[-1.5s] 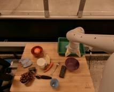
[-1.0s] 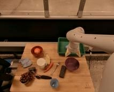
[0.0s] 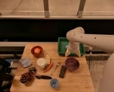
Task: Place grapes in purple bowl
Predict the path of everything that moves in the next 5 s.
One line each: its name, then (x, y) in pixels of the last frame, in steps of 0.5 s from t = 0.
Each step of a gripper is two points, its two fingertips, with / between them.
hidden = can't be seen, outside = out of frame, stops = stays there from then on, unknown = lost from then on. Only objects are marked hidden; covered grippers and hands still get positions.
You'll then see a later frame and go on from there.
robot's right gripper: (67, 56)/(80, 56) (67, 56)/(80, 56) (67, 56)/(79, 56) (57, 56)/(69, 53) (41, 60)/(53, 55) (41, 60)/(53, 55) (36, 62)/(48, 55) (24, 68)/(36, 59) (17, 76)/(29, 64) (22, 77)/(33, 67) (25, 77)/(36, 68)

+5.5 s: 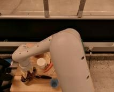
bunch of dark red grapes: (27, 76) (28, 75) (29, 73) (28, 69) (33, 57) (45, 46) (57, 46) (59, 47) (62, 48) (71, 54) (72, 60)
small metal cup: (25, 81) (26, 80) (27, 77) (29, 75) stops
robot's right gripper: (28, 76)/(33, 71) (30, 73)/(30, 73) (29, 71)/(30, 70) (28, 65)/(29, 65) (34, 54)/(35, 53) (47, 43)/(48, 43) (62, 44)/(62, 44) (62, 45)/(63, 45) (66, 45)/(66, 45) (73, 51)/(74, 51) (72, 56)/(76, 57)

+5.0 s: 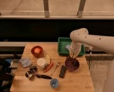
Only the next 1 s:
bunch of dark red grapes: (72, 60) (74, 61) (73, 64)
robot's right gripper: (72, 56)/(76, 57) (71, 57)/(81, 60) (70, 57)/(81, 60)

